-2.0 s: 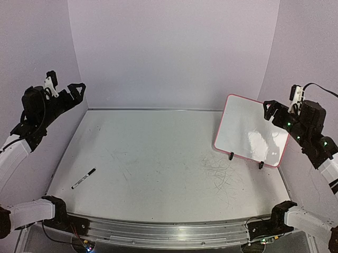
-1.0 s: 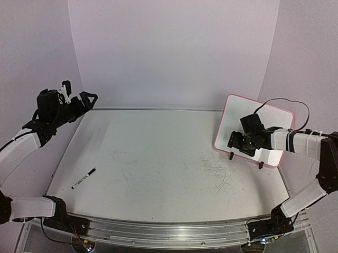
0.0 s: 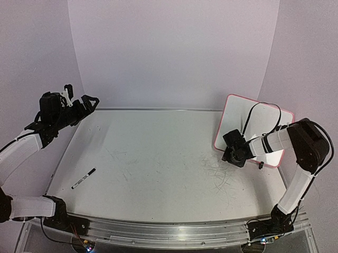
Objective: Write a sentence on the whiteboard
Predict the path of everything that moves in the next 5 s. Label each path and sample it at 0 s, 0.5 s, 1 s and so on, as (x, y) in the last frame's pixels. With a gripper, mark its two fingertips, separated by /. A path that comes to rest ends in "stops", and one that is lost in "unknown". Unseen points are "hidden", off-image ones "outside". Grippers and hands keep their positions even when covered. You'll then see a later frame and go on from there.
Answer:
pink-framed whiteboard: (253, 130) (253, 131) (246, 130) (211, 128) (196, 130) (191, 132) stops
white marker pen: (83, 179) (83, 179) (83, 179) (83, 179) (83, 179) (83, 179) (83, 179) (83, 179) (84, 180) (87, 182) (90, 182)
left gripper: (99, 101)/(97, 99) (99, 101)/(97, 99) (100, 104)/(98, 101) (100, 108)/(99, 105) (101, 110)/(99, 108) (104, 118)/(102, 116) (98, 145)/(105, 140) (76, 169)/(102, 163) (80, 176)/(97, 171) (89, 176)/(93, 174) (90, 174)/(94, 173)
right gripper: (224, 159)/(232, 155) (227, 158)/(232, 156) (221, 158)/(226, 158) (188, 161)/(193, 161) (174, 165)/(180, 165) (171, 169)/(175, 165) (171, 174)/(169, 160) (175, 171)/(170, 158) (176, 170)/(171, 156) stops

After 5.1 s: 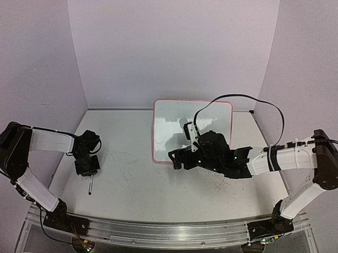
white marker pen: (91, 182) (98, 176) (125, 139) (132, 134) (139, 131) (139, 136) (144, 140) (154, 146) (158, 141) (160, 141) (163, 138)
black marker cap: (92, 172) (97, 166) (120, 124) (126, 121) (131, 118) (131, 124) (129, 127) (115, 138) (119, 169) stops
left gripper: (90, 174)/(95, 173) (96, 168)/(99, 166) (123, 129)/(121, 126) (129, 125)/(128, 122) (134, 122)/(134, 118) (132, 126)/(134, 119) (130, 127)/(131, 124) (116, 139)/(117, 135) (117, 169)/(121, 166) (117, 166)/(124, 162) (145, 137)/(150, 128)
right gripper: (175, 168)/(170, 154) (175, 167)/(170, 152) (160, 163)/(149, 150) (152, 155)/(143, 144) (144, 147)/(137, 139) (141, 147)/(139, 143) (145, 151)/(144, 147) (156, 157)/(157, 154) (159, 152)/(160, 149) (161, 153)/(161, 149) (163, 147)/(163, 143)

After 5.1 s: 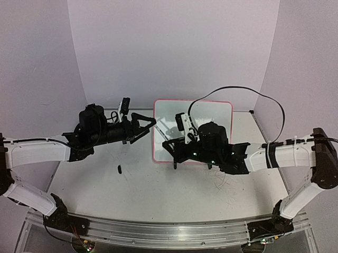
white marker pen: (164, 137) (164, 137) (165, 132) (166, 123) (167, 115) (167, 113) (167, 113) (168, 114) (177, 116) (192, 115) (186, 117)
left gripper: (150, 131)/(156, 121) (157, 130)/(160, 121) (159, 125)/(161, 121) (159, 116)/(160, 113) (159, 110)/(160, 106) (159, 108)/(160, 104) (160, 109)/(160, 104) (159, 113)/(158, 106) (147, 120)/(147, 109) (129, 119)/(135, 106) (145, 120)/(148, 106)
right gripper: (164, 146)/(164, 142) (163, 144)/(163, 141) (168, 149)/(160, 137) (170, 138)/(161, 126) (165, 119)/(163, 114) (162, 111)/(163, 106) (162, 109)/(163, 105) (162, 111)/(164, 106) (173, 114)/(174, 110) (190, 115)/(191, 111) (184, 117)/(185, 113)

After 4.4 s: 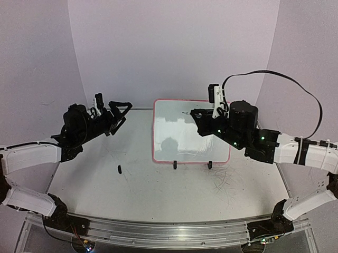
white marker pen: (194, 115) (187, 117) (181, 119) (176, 120) (173, 120) (171, 120) (170, 120) (178, 117) (213, 110) (228, 108) (229, 109)
left gripper: (125, 119)/(132, 105) (141, 120)/(145, 106) (157, 120)/(158, 107) (171, 122)/(169, 108) (169, 120)/(169, 110) (168, 118)/(169, 112) (167, 118)/(168, 112) (159, 120)/(162, 108) (139, 114)/(143, 105) (143, 115)/(143, 112) (149, 123)/(149, 120)
right gripper: (191, 114)/(192, 111) (185, 116)/(187, 113) (179, 119)/(181, 114) (175, 120)/(177, 116) (172, 121)/(174, 117) (170, 122)/(171, 118) (168, 120)/(170, 117) (177, 118)/(178, 114) (210, 111)/(211, 107) (225, 109)/(226, 105) (227, 110)/(228, 107)

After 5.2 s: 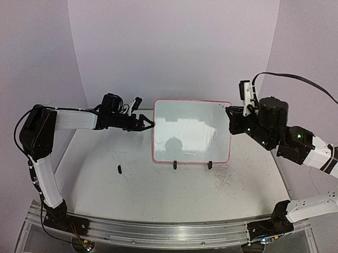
white marker pen: (229, 110) (228, 110) (227, 110) (225, 112) (221, 114) (218, 115) (215, 116) (200, 114) (185, 111) (180, 112) (178, 113)
left gripper: (154, 126)/(154, 123) (155, 126)/(155, 124) (155, 127)/(155, 125) (157, 131)/(157, 128) (157, 133)/(157, 131) (156, 132)/(156, 130) (155, 130)/(155, 128) (156, 125)/(156, 123) (156, 121)/(156, 118) stops
right gripper: (226, 111)/(227, 108) (226, 111)/(227, 108) (224, 111)/(226, 108) (223, 113)/(224, 110) (219, 115)/(221, 111) (216, 116)/(217, 113) (213, 118)/(214, 114) (198, 114)/(200, 111) (183, 111)/(185, 108) (179, 112)/(180, 109) (176, 113)/(178, 110)

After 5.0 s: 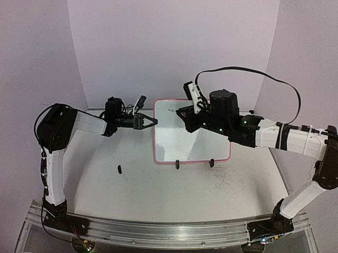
white marker pen: (178, 113) (179, 114) (178, 115) (176, 115) (173, 115) (170, 114) stops
right gripper: (176, 113)/(177, 110) (177, 114)/(178, 110) (176, 115)/(177, 112) (173, 115)/(175, 112) (170, 115)/(172, 112) (167, 115)/(169, 112) (167, 113)/(170, 110) stops

